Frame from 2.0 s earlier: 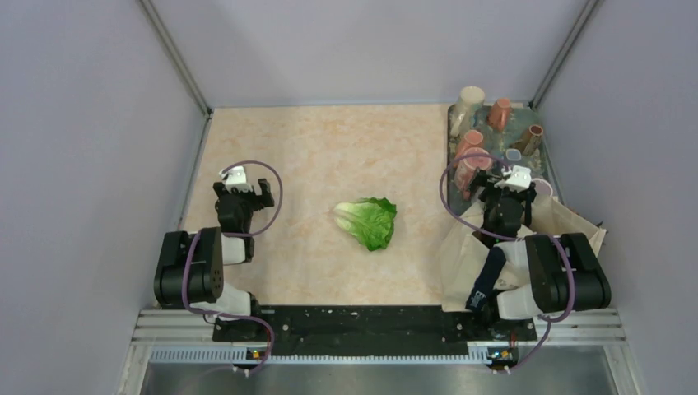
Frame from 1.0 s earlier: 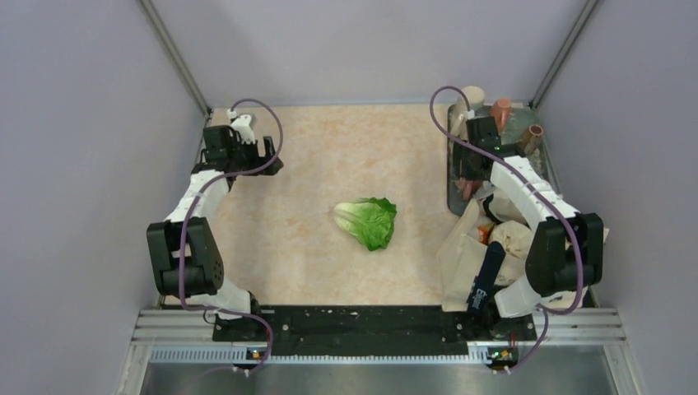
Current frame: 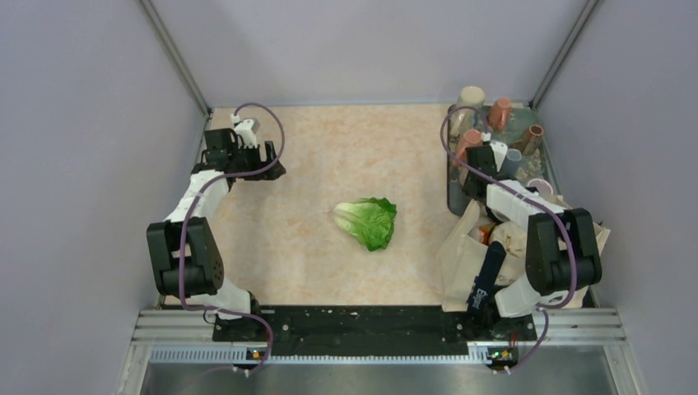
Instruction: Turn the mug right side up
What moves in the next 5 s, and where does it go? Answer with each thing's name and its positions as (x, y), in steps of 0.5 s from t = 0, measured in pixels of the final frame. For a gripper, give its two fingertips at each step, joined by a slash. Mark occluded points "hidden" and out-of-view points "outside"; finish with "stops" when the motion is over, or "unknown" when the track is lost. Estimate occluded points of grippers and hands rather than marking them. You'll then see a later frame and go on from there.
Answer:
pink patterned mug: (471, 169) (459, 160) (425, 133) (385, 105) (366, 109) (347, 120) (283, 145) (245, 155) (238, 159) (231, 163) (231, 163)
robot's left gripper: (264, 170)/(285, 170) (268, 165)/(287, 165) (321, 144)/(335, 144) (346, 122)/(350, 121) (356, 115)/(357, 114) (348, 120)/(349, 120) (292, 151)/(293, 152) (244, 161)/(246, 162) (239, 169)/(240, 171) (229, 146)/(244, 156) (241, 135)/(259, 143)
robot's right gripper: (475, 189)/(479, 190) (468, 181)/(472, 182) (421, 149)/(424, 149) (379, 130)/(382, 131) (362, 132)/(364, 132) (351, 138)/(366, 144) (369, 150)/(395, 152) (389, 156)/(419, 154) (411, 152)/(444, 151) (453, 149)/(478, 159) (456, 149)/(473, 159)

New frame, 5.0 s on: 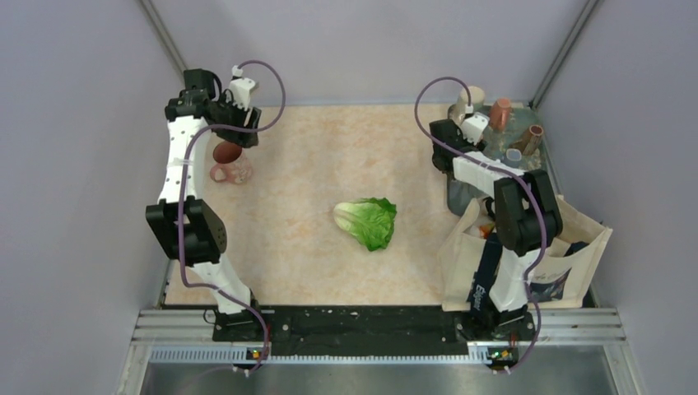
large salmon mug with flower: hidden hidden hidden (427, 113) (372, 95) (357, 94) (335, 115) (273, 175) (217, 215) stops
robot's left gripper: (240, 134)/(257, 142) (252, 139)/(268, 147) (259, 141)/(275, 147) (301, 124)/(314, 122) (340, 112)/(346, 107) (350, 103)/(351, 102) (337, 116)/(338, 116) (279, 183)/(281, 183) (222, 223)/(223, 224) (219, 216)/(226, 221) (216, 192)/(231, 198)
robot's right gripper: (456, 149)/(473, 159) (466, 158)/(468, 159) (461, 157)/(464, 158) (416, 127)/(418, 128) (371, 113)/(373, 113) (356, 113)/(357, 114) (342, 129)/(359, 135) (353, 146)/(379, 147) (363, 147)/(391, 146) (376, 144)/(407, 143) (440, 123)/(467, 130)

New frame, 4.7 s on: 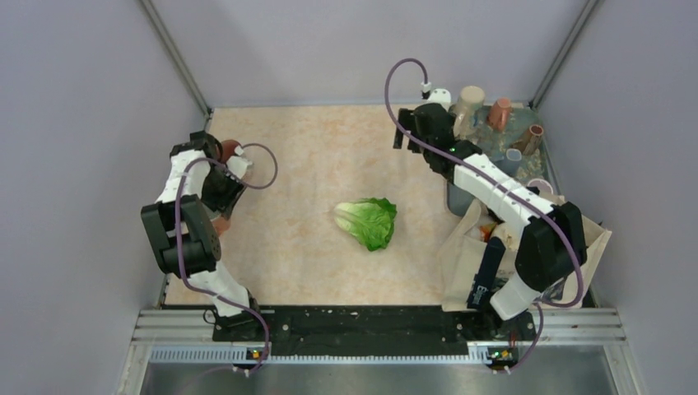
tall cream floral mug: (466, 110) (466, 110) (466, 110) (466, 110) (456, 110) (446, 110) (404, 103) (375, 100) (350, 111) (313, 135) (282, 151)
robot's left gripper: (216, 211)/(229, 218) (230, 188)/(245, 194) (261, 183)/(273, 190) (262, 181)/(275, 188) (272, 174)/(285, 181) (317, 152)/(330, 153) (352, 136)/(361, 132) (356, 118)/(363, 113) (354, 108)/(355, 107) (315, 140)/(317, 140) (281, 151)/(283, 152)
robot's right gripper: (402, 134)/(433, 137) (449, 118)/(474, 127) (455, 120)/(474, 129) (463, 125)/(466, 126) (463, 134)/(467, 136) (450, 137)/(454, 138) (396, 120)/(399, 121) (375, 120)/(378, 121) (358, 119)/(360, 122) (342, 148)/(359, 155) (354, 151)/(376, 153)

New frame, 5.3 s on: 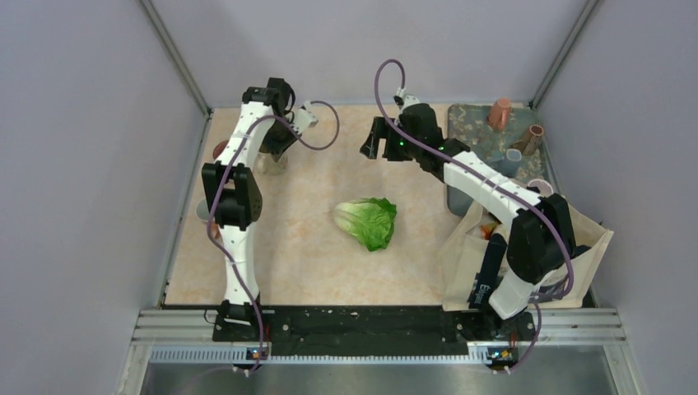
tall cream floral mug: (274, 155) (268, 144) (262, 135) stops
small terracotta mug: (499, 113) (499, 113) (499, 113) hidden hidden hidden (497, 112) (463, 88) (421, 69) (386, 76) (348, 98)
robot's left gripper: (275, 158)/(276, 160) (270, 148)/(271, 149) (261, 126)/(273, 141) (269, 111)/(288, 126) (278, 133)/(295, 145) (278, 131)/(295, 142) (278, 131)/(295, 141) (285, 131)/(307, 140) (324, 104)/(338, 104) (354, 88)/(361, 86) (367, 85)/(367, 85)
robot's right gripper: (363, 149)/(386, 150) (371, 142)/(395, 144) (401, 129)/(427, 133) (468, 118)/(496, 121) (501, 130)/(521, 132) (496, 120)/(513, 121) (500, 120)/(502, 120) (474, 106)/(476, 106) (404, 85)/(406, 85) (376, 95)/(377, 94) (362, 99)/(363, 99)

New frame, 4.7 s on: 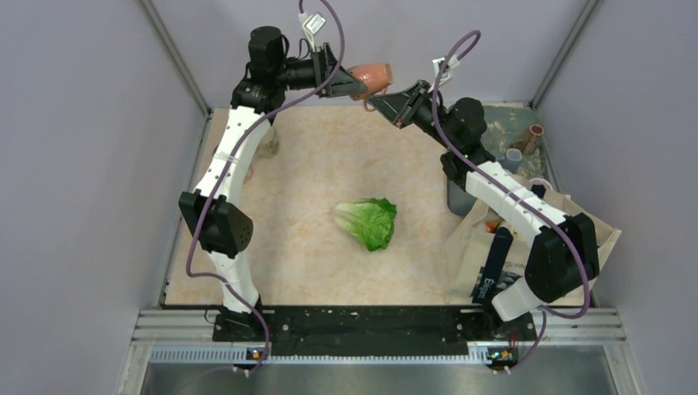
small terracotta mug: (370, 80) (329, 113) (288, 150) (265, 173) stops
robot's left gripper: (363, 89)/(366, 87) (361, 92)/(362, 92) (295, 161)/(298, 162) (273, 180)/(275, 182) (268, 179)/(277, 186) (272, 161)/(287, 171) (276, 129)/(295, 140) (296, 110)/(317, 117) (298, 115)/(318, 123) (281, 129)/(301, 134) (277, 125)/(297, 129)
robot's right gripper: (369, 97)/(370, 97) (353, 109)/(361, 110) (364, 142)/(389, 140) (386, 137)/(417, 132) (464, 115)/(499, 120) (523, 118)/(556, 133) (518, 128)/(552, 135) (504, 149)/(534, 152) (492, 146)/(520, 154) (478, 148)/(490, 161) (488, 161)/(497, 171)

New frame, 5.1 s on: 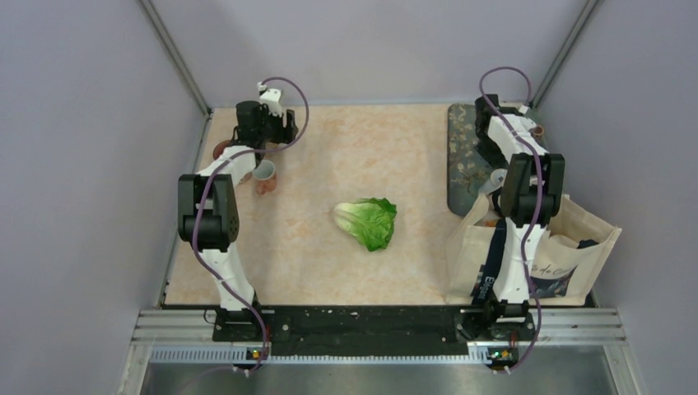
blue-grey mug: hidden hidden hidden hidden hidden hidden hidden (469, 106) (445, 95) (407, 76) (375, 62)
robot's left gripper: (277, 125)/(297, 129) (278, 125)/(297, 130) (277, 125)/(296, 129) (285, 118)/(302, 122) (324, 127)/(340, 129) (325, 132)/(340, 134) (324, 133)/(339, 135) (326, 132)/(342, 134) (353, 74)/(362, 79) (366, 66)/(372, 72) (369, 65)/(371, 68)
robot's right gripper: (490, 161)/(499, 170) (494, 159)/(500, 165) (498, 161)/(499, 162) (473, 155)/(474, 156) (469, 161)/(471, 161) (469, 165)/(480, 169) (477, 162)/(484, 165) (477, 153)/(480, 154) (414, 81)/(415, 81) (377, 79)/(378, 78) (365, 85)/(365, 85)

